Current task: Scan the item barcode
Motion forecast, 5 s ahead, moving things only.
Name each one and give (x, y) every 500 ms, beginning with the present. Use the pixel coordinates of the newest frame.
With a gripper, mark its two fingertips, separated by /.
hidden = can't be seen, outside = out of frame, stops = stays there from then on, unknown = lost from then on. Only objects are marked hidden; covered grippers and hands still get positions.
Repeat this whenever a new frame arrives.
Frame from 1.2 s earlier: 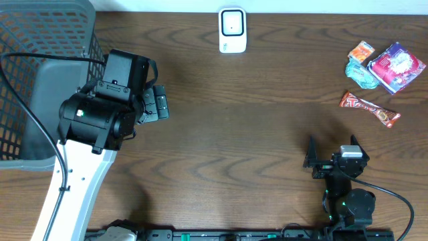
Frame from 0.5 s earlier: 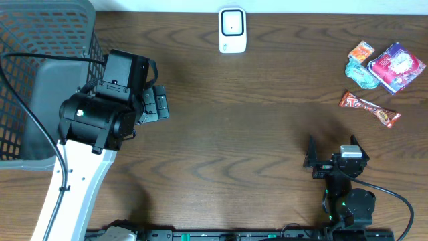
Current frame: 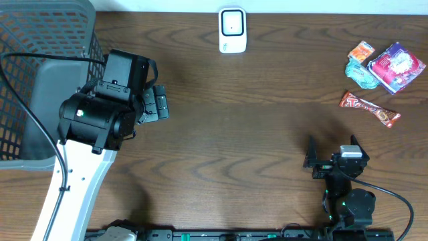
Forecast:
robot's left gripper: (117, 102)/(158, 98) (117, 102)/(158, 98) (116, 108)/(157, 103) (117, 148)/(153, 143) (126, 140)/(161, 143) (127, 134)/(161, 139) (123, 135)/(157, 139) (118, 136)/(154, 138) stops

